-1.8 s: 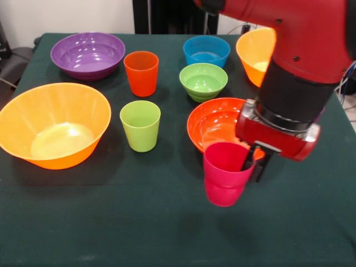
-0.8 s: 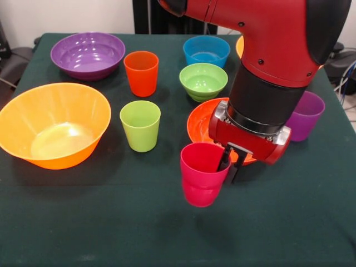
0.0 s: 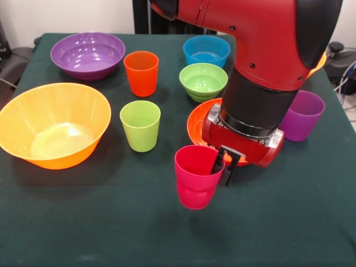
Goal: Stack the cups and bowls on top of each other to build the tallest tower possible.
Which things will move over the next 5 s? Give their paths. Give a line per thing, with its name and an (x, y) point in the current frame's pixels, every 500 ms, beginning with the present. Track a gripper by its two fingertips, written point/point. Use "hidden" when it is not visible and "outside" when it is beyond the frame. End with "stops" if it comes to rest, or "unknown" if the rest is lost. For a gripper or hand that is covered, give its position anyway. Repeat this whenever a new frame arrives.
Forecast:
pink cup: (199, 177) (194, 179) (193, 182) (193, 189) (192, 200) stops
gripper: (221, 183)/(221, 183) (217, 186)/(217, 186) (213, 188)/(213, 188) (214, 191)/(214, 191) (226, 201)/(202, 190) (226, 201)/(202, 189) (229, 198)/(204, 186) (229, 184)/(203, 172) (218, 159)/(194, 147) (193, 143)/(171, 131) (167, 136)/(147, 125)

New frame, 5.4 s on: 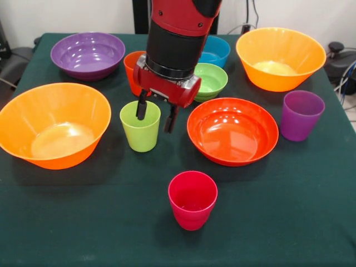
light green cup: (141, 126) (141, 126) (141, 126) (140, 124) (142, 122) (146, 124) (158, 125) (171, 125) (176, 116) (175, 110) (184, 112)
gripper: (165, 131)/(146, 121) (168, 130)/(149, 122) (161, 131)/(142, 123) (154, 128)/(154, 127) (160, 129)/(160, 129) (165, 129)/(165, 129) (181, 130)/(181, 130) (194, 131)/(194, 131) (199, 122)/(199, 122) (197, 116)/(197, 116) (210, 118)/(210, 118)

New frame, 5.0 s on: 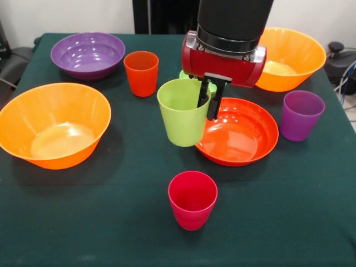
light green cup: (184, 112) (189, 119) (195, 136) (192, 148) (191, 157) (191, 162) (192, 164) (195, 169) (195, 180) (195, 193) (195, 193)
gripper: (208, 118)/(208, 118) (217, 124)/(217, 124) (225, 141)/(225, 141) (221, 157)/(221, 157) (218, 167)/(218, 167) (217, 172)/(217, 172) (218, 172)/(218, 172) (222, 174)/(222, 174) (241, 180)/(213, 173) (251, 181)/(222, 174) (252, 182)/(222, 175)

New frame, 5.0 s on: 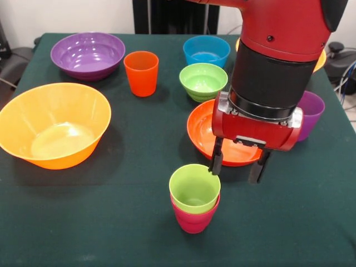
gripper: (252, 182)/(222, 175) (243, 150)/(215, 143) (229, 114)/(205, 108) (222, 105)/(199, 100) (212, 96)/(191, 91) (208, 90)/(188, 85) (194, 87)/(175, 82) (184, 87)/(166, 82) (184, 89)/(165, 85) (190, 91)/(171, 88) (198, 93)/(179, 90)

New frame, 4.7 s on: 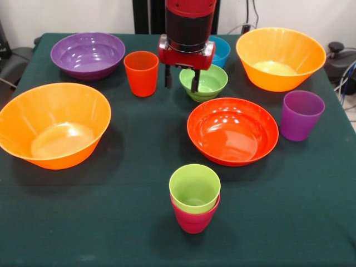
gripper: (193, 92)/(174, 88) (200, 93)/(180, 91) (195, 95)/(176, 93) (184, 90)/(165, 88) (177, 71)/(157, 71) (190, 49)/(169, 50) (205, 52)/(185, 55) (212, 64)/(193, 67) (213, 66)/(194, 70) (205, 67)/(187, 70) (197, 74)/(180, 77)

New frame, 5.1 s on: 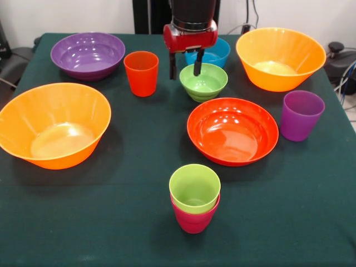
small green bowl: (204, 82) (204, 82) (202, 76) (199, 70) (198, 74) (192, 75) (186, 65) (195, 62) (207, 62) (213, 65) (215, 78)
gripper: (196, 75)/(179, 78) (195, 77)/(179, 80) (193, 78)/(178, 81) (186, 79)/(181, 80) (184, 79)/(181, 80) (174, 73)/(174, 73) (166, 64)/(166, 64) (175, 60)/(175, 60) (188, 58)/(188, 58) (195, 61)/(195, 61) (193, 76)/(193, 76)

